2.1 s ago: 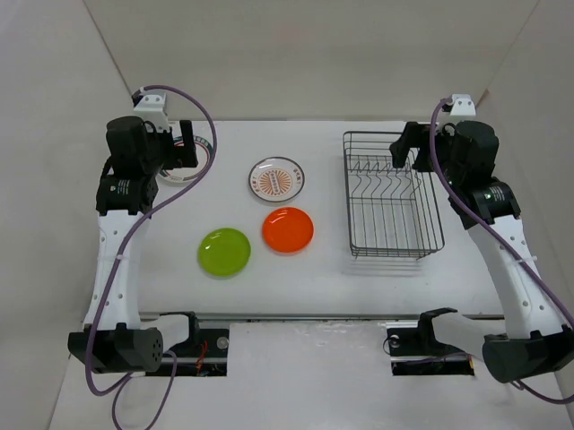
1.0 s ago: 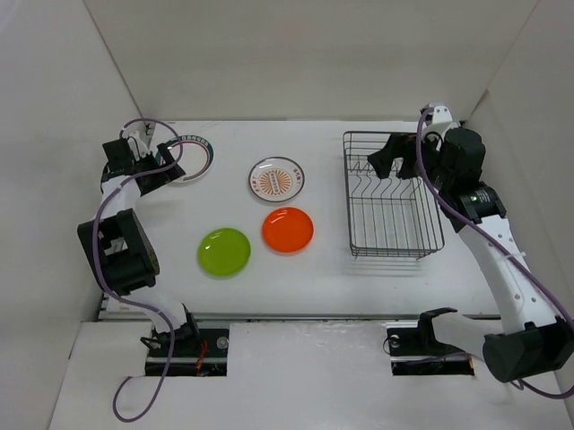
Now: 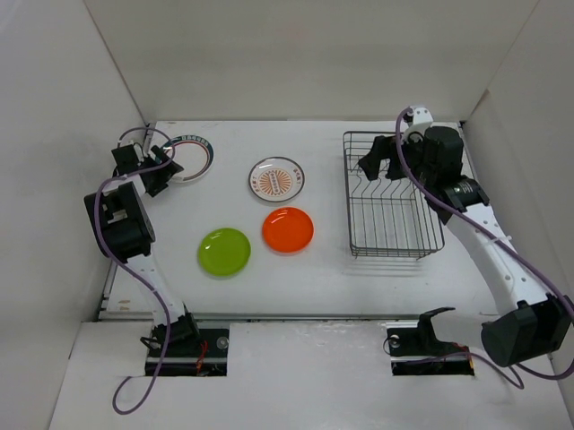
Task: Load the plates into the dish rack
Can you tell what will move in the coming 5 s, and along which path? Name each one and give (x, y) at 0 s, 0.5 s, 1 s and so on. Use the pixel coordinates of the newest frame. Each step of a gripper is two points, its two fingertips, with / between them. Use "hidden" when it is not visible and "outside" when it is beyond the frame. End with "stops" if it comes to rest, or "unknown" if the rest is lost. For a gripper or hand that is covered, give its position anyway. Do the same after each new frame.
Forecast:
white plate with teal rim: (185, 159) (185, 158) (196, 157) (208, 153) (216, 137) (235, 148) (255, 154) (313, 149) (377, 142) (380, 153) (376, 158)
robot's left gripper: (167, 184)/(182, 169) (170, 181)/(174, 177) (173, 173)/(174, 172) (180, 157)/(181, 156) (185, 139)/(186, 138) (204, 146)/(204, 146) (210, 148)/(211, 148) (185, 148)/(205, 145) (162, 151)/(189, 145) stops
robot's right gripper: (360, 161)/(388, 155) (353, 161)/(383, 155) (349, 159)/(378, 152) (336, 162)/(364, 154) (304, 156)/(324, 145) (265, 144)/(281, 133) (265, 145)/(266, 145) (360, 122)/(362, 122) (399, 138)/(400, 138) (400, 143)/(402, 143) (395, 149)/(397, 149)

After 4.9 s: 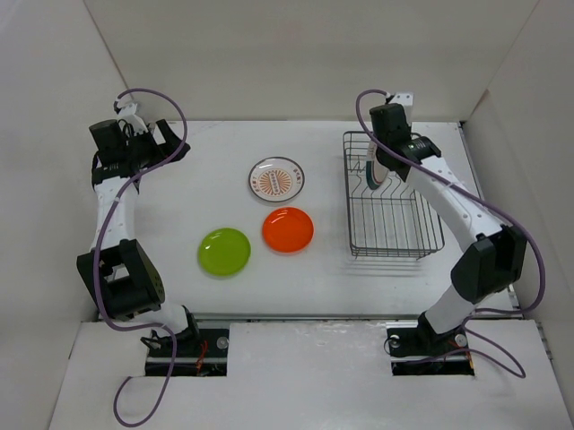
white plate with teal rim: (378, 158) (369, 161) (364, 167) stops
white plate with orange sunburst: (276, 179) (276, 179) (276, 179) (276, 179) (276, 179) (276, 179) (276, 180) (270, 179) (256, 166) (260, 178) (263, 180)
robot's left gripper: (161, 152)/(188, 146) (159, 152)/(185, 145) (159, 152)/(185, 145) (196, 169)/(215, 162) (228, 181)/(245, 174) (245, 178)/(260, 175) (253, 180)/(254, 180) (245, 172)/(245, 171) (230, 156)/(231, 156) (235, 161)/(236, 162) (237, 163)/(237, 163)
robot's right gripper: (396, 148)/(398, 148) (387, 153)/(388, 153) (377, 155)/(390, 155) (373, 140)/(409, 141) (367, 149)/(404, 146) (366, 152)/(403, 149) (366, 156)/(403, 153) (355, 169)/(389, 164) (325, 165)/(354, 155) (296, 177)/(318, 166) (282, 173)/(301, 161)

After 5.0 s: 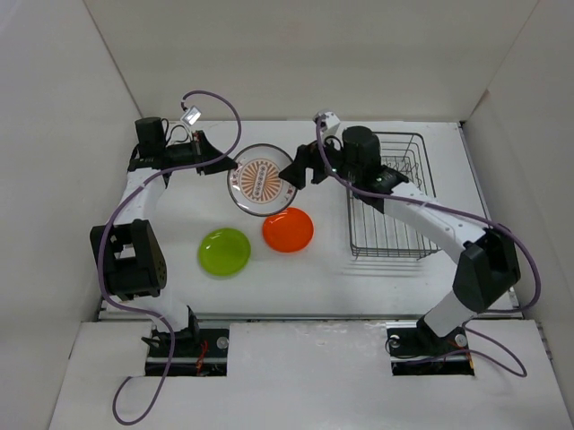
white plate with orange sunburst: (263, 180) (265, 179) (379, 113) (412, 129) (403, 146) (398, 155) (393, 162) (387, 171) stops
robot's left gripper: (237, 163)/(237, 163) (235, 159)/(241, 165) (225, 155)/(239, 161) (220, 155)/(237, 160) (219, 156)/(237, 161) (219, 157)/(237, 161) (219, 157)/(237, 162) (219, 157)/(237, 162) (207, 172)/(229, 179) (191, 214)/(213, 225) (196, 233)/(214, 241)
robot's right gripper: (280, 174)/(298, 162) (282, 176)/(283, 175) (395, 118)/(397, 118) (429, 143)/(431, 143) (416, 154)/(418, 154) (412, 158)/(413, 158) (404, 164)/(407, 164) (401, 160)/(411, 162) (414, 142)/(443, 150) (389, 147)/(419, 148) (371, 152)/(400, 148)

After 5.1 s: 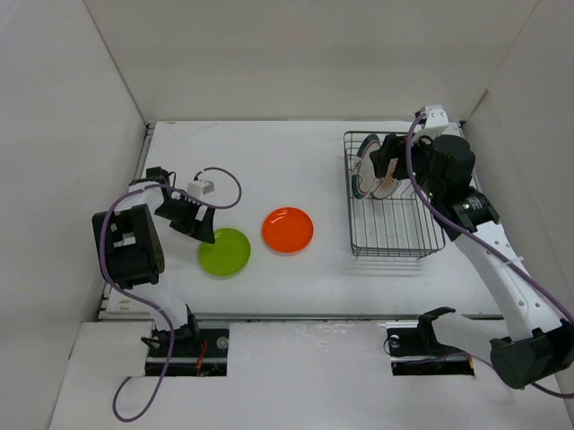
green plate: (224, 252) (224, 252) (223, 248) (222, 220) (235, 200) (242, 198) (267, 182) (378, 117) (439, 124) (421, 147) (411, 154)
robot's left gripper: (196, 233)/(214, 241) (202, 238)/(210, 242) (208, 242)/(209, 242) (203, 202)/(204, 202) (215, 183)/(216, 184) (221, 183)/(222, 184) (221, 178)/(225, 186) (210, 174)/(225, 188) (192, 159)/(216, 173) stops
robot's right gripper: (371, 152)/(400, 148) (369, 153)/(398, 148) (370, 152)/(398, 148) (341, 161)/(364, 148) (274, 205)/(288, 187) (253, 202)/(264, 186) (260, 188)/(261, 187) (398, 113)/(401, 113) (448, 129)/(451, 129) (433, 148)/(436, 148) (422, 155)/(424, 156)

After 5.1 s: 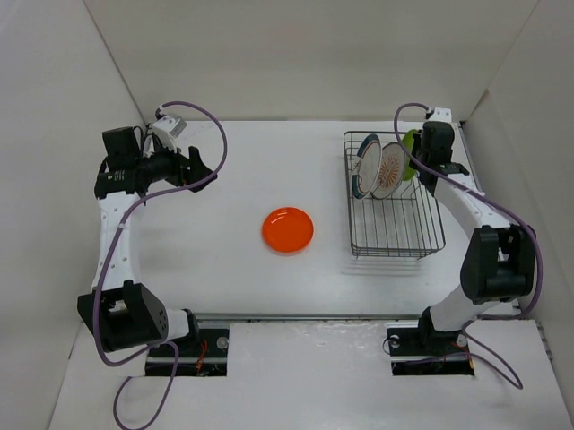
green plate: (410, 155) (401, 174) stops
orange plate: (288, 229) (288, 229) (288, 229) (288, 229) (287, 231) (279, 216) (271, 200) (272, 200) (333, 169) (420, 123) (439, 128)
robot's left gripper: (192, 162)/(216, 174) (194, 166)/(218, 176) (239, 200)/(254, 209) (258, 216)/(270, 221) (270, 218)/(275, 220) (270, 220)/(271, 220) (253, 171)/(253, 171) (254, 180)/(254, 181) (245, 170)/(260, 188) (232, 169)/(254, 184) (230, 169)/(252, 184)
robot's right gripper: (419, 155)/(422, 156) (414, 154)/(430, 156) (431, 127)/(456, 132) (406, 142)/(430, 140) (411, 149)/(435, 147) (390, 164)/(410, 159) (321, 199)/(332, 186) (281, 211)/(290, 199) (286, 193)/(288, 192) (425, 125)/(428, 125) (452, 139)/(455, 139)

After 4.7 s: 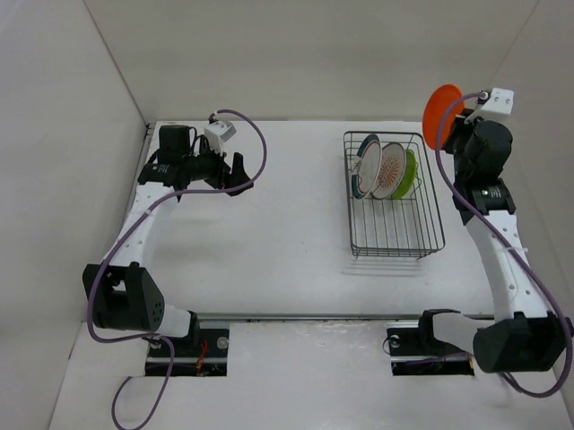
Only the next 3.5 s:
orange plate: (443, 116) (437, 133) (432, 147) (428, 155) (420, 168) (411, 175) stops
robot's left gripper: (231, 169)/(253, 183) (230, 172)/(252, 186) (230, 171)/(252, 186) (229, 170)/(252, 186) (230, 171)/(252, 186) (230, 171)/(252, 187) (226, 170)/(250, 184) (161, 131)/(198, 134)
robot's right gripper: (455, 123)/(458, 123) (450, 143)/(453, 143) (445, 149)/(447, 150) (439, 157)/(442, 157) (434, 161)/(436, 162) (427, 160)/(442, 162) (435, 138)/(470, 147) (449, 148)/(488, 157)

